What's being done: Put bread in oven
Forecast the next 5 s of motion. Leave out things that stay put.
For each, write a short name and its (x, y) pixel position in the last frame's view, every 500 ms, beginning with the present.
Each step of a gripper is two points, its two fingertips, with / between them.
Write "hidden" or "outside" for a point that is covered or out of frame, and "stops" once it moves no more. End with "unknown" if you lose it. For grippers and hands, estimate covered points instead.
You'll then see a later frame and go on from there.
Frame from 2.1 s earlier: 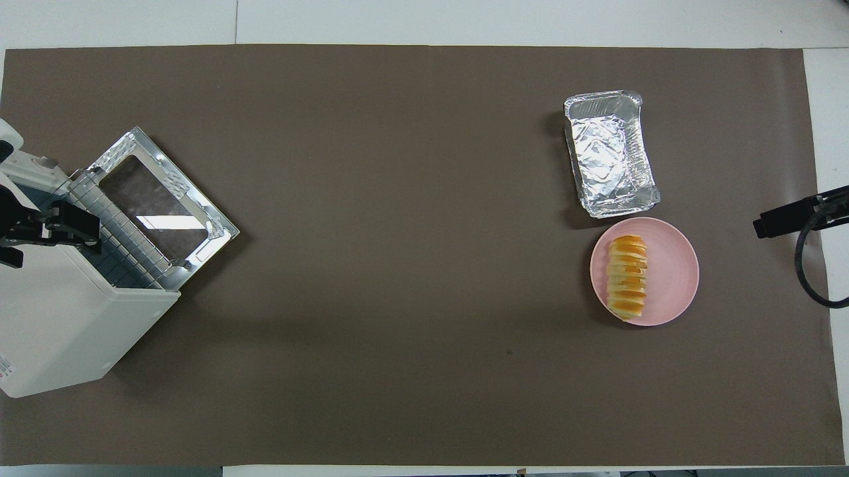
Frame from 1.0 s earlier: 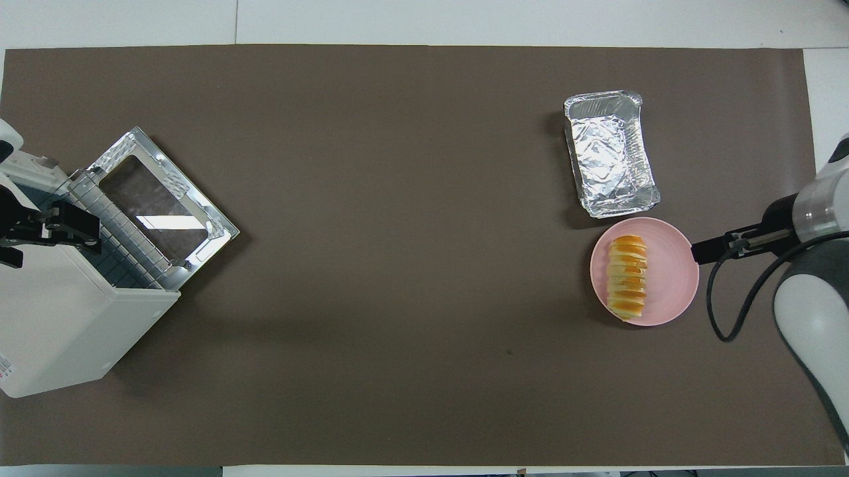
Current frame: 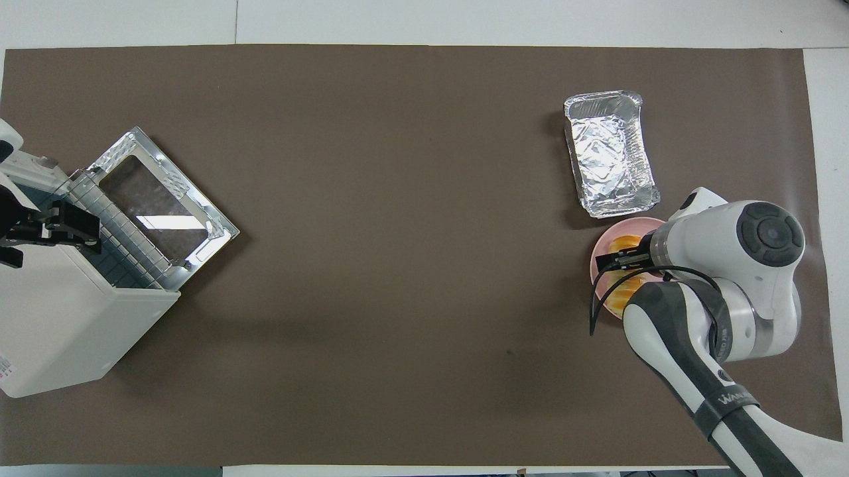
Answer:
golden ridged bread loaf: (626, 276) (626, 276) (624, 274) (632, 265) (660, 207) (665, 174) (645, 164) (621, 157) (598, 149) stops
robot's right gripper: (650, 256)/(603, 265) (646, 258)/(601, 266) (631, 259)/(612, 262) (634, 251)/(628, 252) (671, 186)/(665, 188) (646, 142)/(641, 144) (614, 126)/(609, 128) (610, 131)/(601, 136) (647, 123)/(602, 141) (670, 115)/(625, 134) (647, 134)/(625, 143)

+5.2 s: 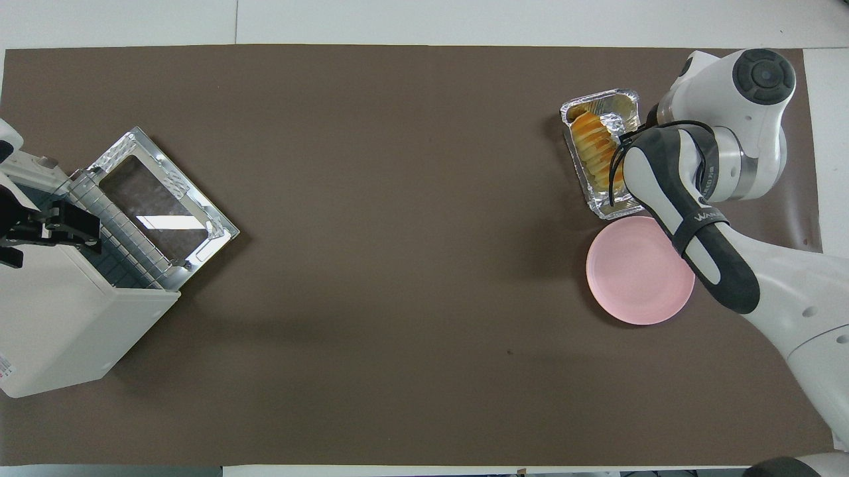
golden ridged bread loaf: (598, 151) (604, 156) (518, 164) (432, 183) (383, 210) (384, 217) stops
aluminium foil tray: (609, 154) (613, 158) (525, 166) (438, 187) (387, 216) (388, 224) stops
robot's left gripper: (91, 246)/(17, 259) (91, 246)/(17, 259) (91, 246)/(17, 259) (91, 246)/(17, 259) (91, 246)/(17, 259) (91, 246)/(17, 259) (92, 246)/(18, 259) (136, 245)/(65, 255) (264, 219)/(200, 227) (381, 205)/(330, 214) (430, 198)/(383, 207)
robot's right gripper: (641, 136)/(631, 141) (641, 140)/(640, 140) (597, 133)/(596, 134) (457, 169)/(456, 169) (421, 206)/(420, 206) (426, 211)/(419, 211) (471, 199)/(426, 195) (621, 149)/(565, 151) (764, 161)/(704, 175) (820, 205)/(755, 220) (835, 217)/(767, 232)

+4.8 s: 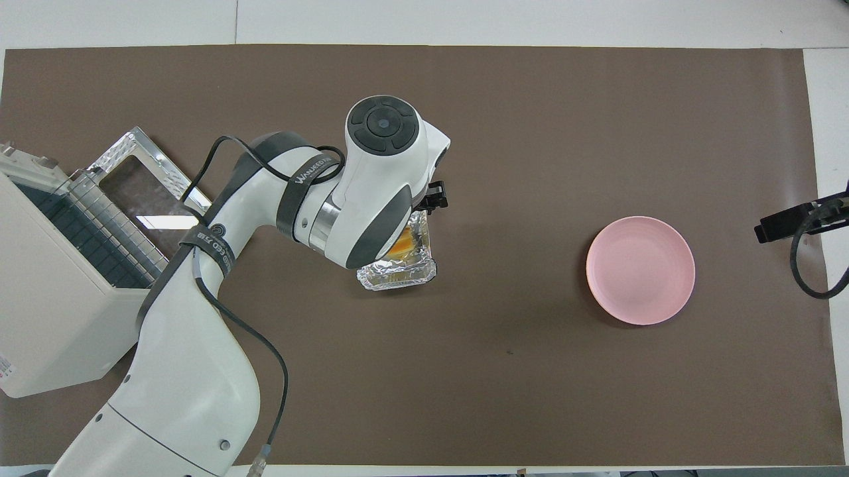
golden ridged bread loaf: (386, 217) (386, 217) (381, 217) (309, 207) (183, 193) (120, 204) (82, 224) (75, 231) stops
aluminium foil tray: (390, 224) (390, 224) (383, 224) (310, 213) (185, 198) (122, 205) (85, 218) (78, 224) stops
robot's left gripper: (421, 207)/(371, 215) (433, 200)/(387, 208) (436, 230)/(423, 233) (351, 203)/(350, 203) (202, 180)/(202, 180) (162, 189)/(162, 190) (122, 211)/(121, 212) (122, 213)/(105, 226) (108, 159)/(55, 191) (52, 195)/outside (60, 218)/outside

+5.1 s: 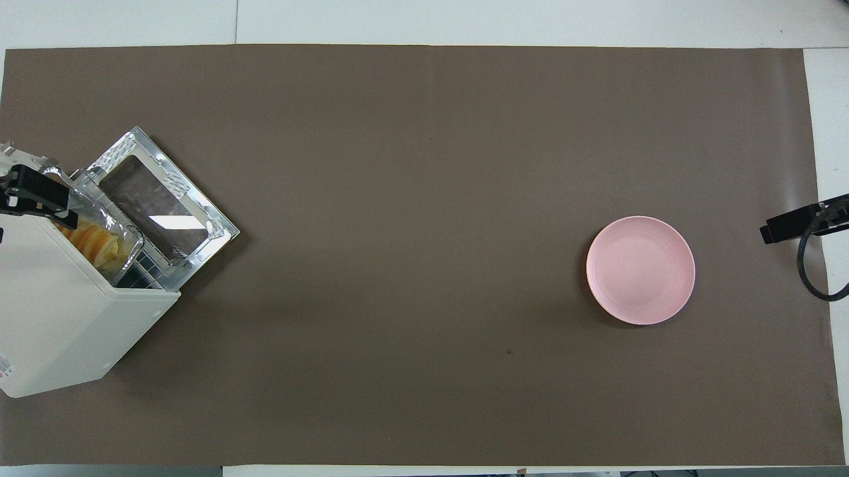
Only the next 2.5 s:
robot's left gripper: (68, 222)/outside (68, 251)/outside (52, 258)/outside (62, 255)/outside (72, 243)/(0, 243) (89, 238)/(18, 236)

